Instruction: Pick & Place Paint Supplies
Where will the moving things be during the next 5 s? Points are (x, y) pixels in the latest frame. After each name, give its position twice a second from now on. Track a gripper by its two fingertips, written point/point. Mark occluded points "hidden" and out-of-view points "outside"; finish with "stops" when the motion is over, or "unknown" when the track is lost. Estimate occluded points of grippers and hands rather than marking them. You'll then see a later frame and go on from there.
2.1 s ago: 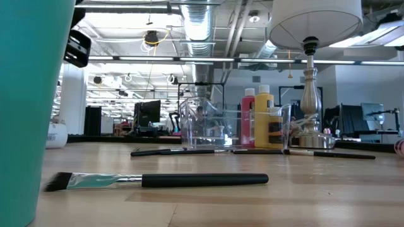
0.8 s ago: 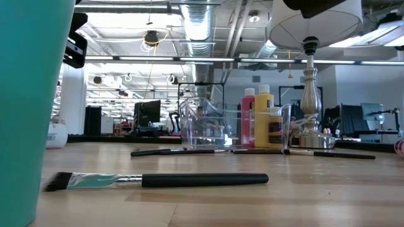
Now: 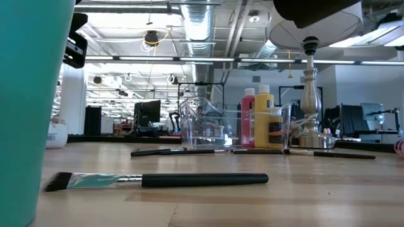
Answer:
robot's left gripper: (82, 5)/(82, 5) (82, 5)/(82, 5) (83, 6)/(82, 6) (82, 6)/(82, 6) (82, 6)/(82, 6) (82, 9)/(82, 8) (108, 53)/(108, 53) (130, 74)/(130, 74) (135, 76)/(135, 76) (137, 73)/(137, 73) (139, 65)/(139, 65)
robot's right gripper: outside outside outside outside outside outside (189, 47)/(191, 50) (185, 60)/(186, 62) (185, 62)/(186, 63) (185, 57)/(186, 60) (185, 52)/(187, 54)

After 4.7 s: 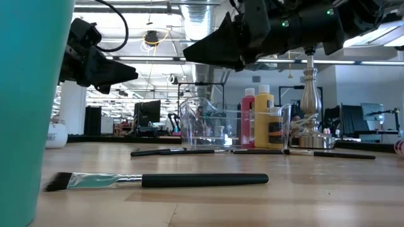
robot's left gripper: (138, 69)/(138, 69) (139, 63)/(139, 62) (145, 34)/(145, 34) outside outside outside (117, 91)/(117, 90) (52, 114)/(53, 112) (37, 115)/(39, 112) (29, 118)/(33, 117) (47, 99)/(52, 95)
robot's right gripper: (185, 54)/(187, 57) (185, 52)/(187, 55) (183, 26)/(184, 31) outside outside/(181, 4) stops

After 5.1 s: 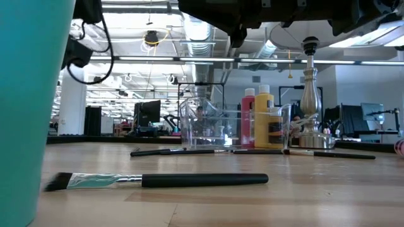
white paint bottle: hidden hidden hidden (34, 138) (27, 137) (25, 137) (25, 137) (30, 136) (85, 124) (95, 122) (103, 113)
robot's left gripper: (38, 98)/(43, 95) (19, 111)/(23, 117) outside (63, 132)/(64, 132) (39, 108)/(36, 101) outside outside outside (73, 131)/(63, 130) (93, 128)/(84, 126) (101, 123)/(93, 120)
robot's right gripper: outside/(181, 6) outside/(181, 4) outside/(181, 5) outside/(181, 5) outside/(181, 5) outside/(181, 5) outside/(181, 6) (180, 2)/(181, 9) (179, 7)/(181, 14) (181, 25)/(182, 31) (176, 53)/(179, 60)

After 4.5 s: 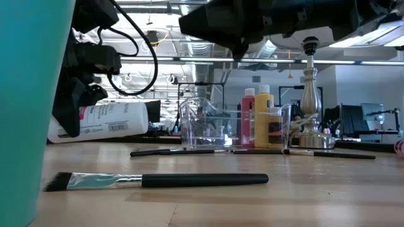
white paint bottle: (95, 122) (103, 113) (112, 104) (136, 99) (142, 101) (142, 102) (148, 77) (155, 45) hidden hidden hidden
robot's left gripper: (93, 128)/(84, 126) (101, 123)/(93, 120) (113, 111)/(104, 106) (140, 112)/(131, 108) (142, 110)/(133, 105) (142, 110)/(133, 105) (155, 46)/(145, 29) (135, 5)/outside (128, 11)/outside (136, 3)/outside outside
robot's right gripper: (181, 25)/(182, 31) (176, 53)/(179, 60) (170, 46)/(184, 69) (152, 63)/(172, 87) (149, 87)/(168, 101) (159, 98)/(170, 106) (163, 103)/(175, 109) (170, 39)/(180, 48) outside outside outside

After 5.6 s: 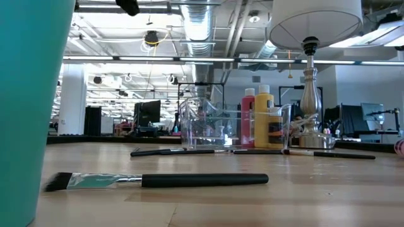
white paint bottle: hidden hidden hidden (205, 1) (215, 33) (225, 65) (227, 101) (230, 108) (233, 115) stops
robot's left gripper: outside outside outside outside (201, 24)/(203, 19) (230, 58)/(233, 55) (229, 86)/(233, 85) (232, 95)/(236, 94) (232, 103)/(236, 102) (233, 104)/(238, 103) (227, 108)/(239, 108)

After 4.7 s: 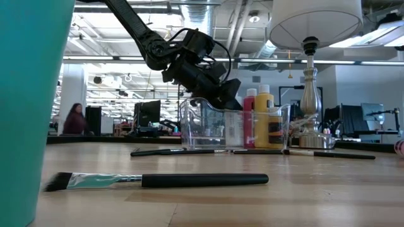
robot's left gripper: (228, 107)/(237, 106) (228, 107)/(240, 107) (221, 88)/(232, 88) (231, 33)/(240, 20) outside outside outside outside outside outside outside
robot's right gripper: outside outside outside outside outside outside outside outside outside outside outside/(179, 7)

